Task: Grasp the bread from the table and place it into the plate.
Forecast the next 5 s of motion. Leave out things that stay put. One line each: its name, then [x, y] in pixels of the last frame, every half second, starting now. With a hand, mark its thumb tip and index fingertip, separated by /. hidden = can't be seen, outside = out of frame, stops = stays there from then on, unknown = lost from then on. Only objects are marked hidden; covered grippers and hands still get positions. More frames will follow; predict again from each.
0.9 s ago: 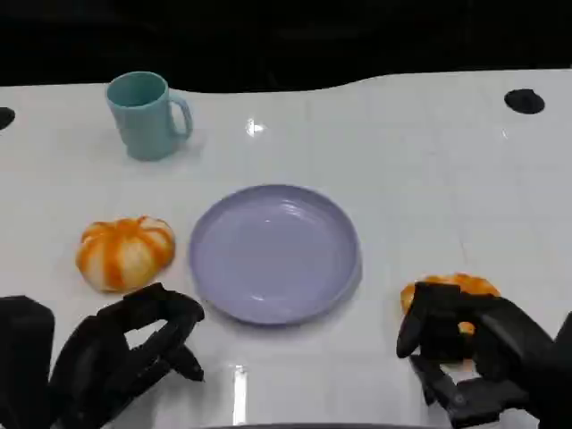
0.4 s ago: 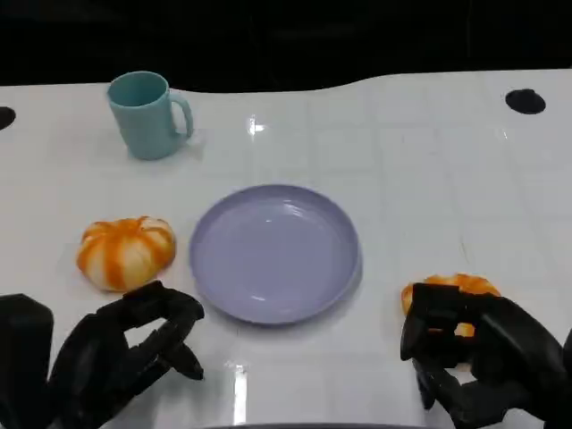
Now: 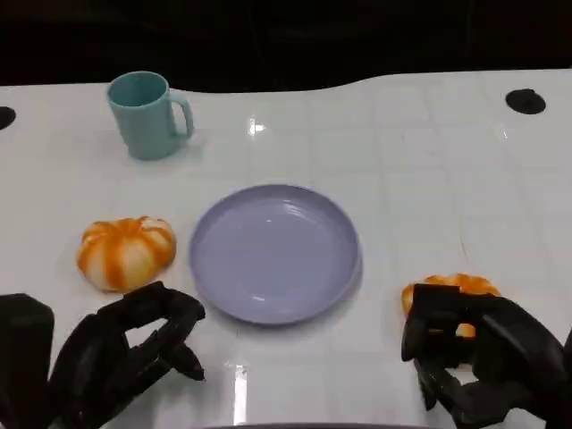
orange-striped bread bun: [452, 318] [452, 318] [452, 318] [452, 318] [452, 318] [448, 302] [443, 285] [444, 271] [446, 258] [396, 206] [328, 214]
right robot hand: [416, 361]/[405, 359] [412, 362]/[380, 318] [445, 374]/[390, 286] [462, 367]/[400, 283] [459, 374]/[399, 298] [445, 346]/[397, 279] [432, 318]/[395, 260] [427, 303]/[399, 254] [425, 291]/[404, 250] [375, 248]/[360, 206] [315, 255]/[292, 214]

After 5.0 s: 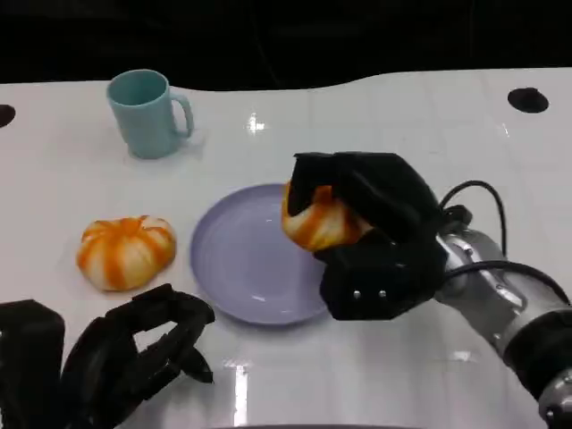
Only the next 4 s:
orange-striped bread bun: [328, 214] [298, 234] [278, 262] stops
right robot hand: [315, 255]/[292, 214] [293, 260]/[256, 231] [275, 266]/[240, 203] [299, 278]/[268, 230] [327, 291]/[302, 269] [373, 300]/[362, 297] [414, 316]/[403, 313] [420, 329]/[412, 324] [409, 343]/[400, 340]

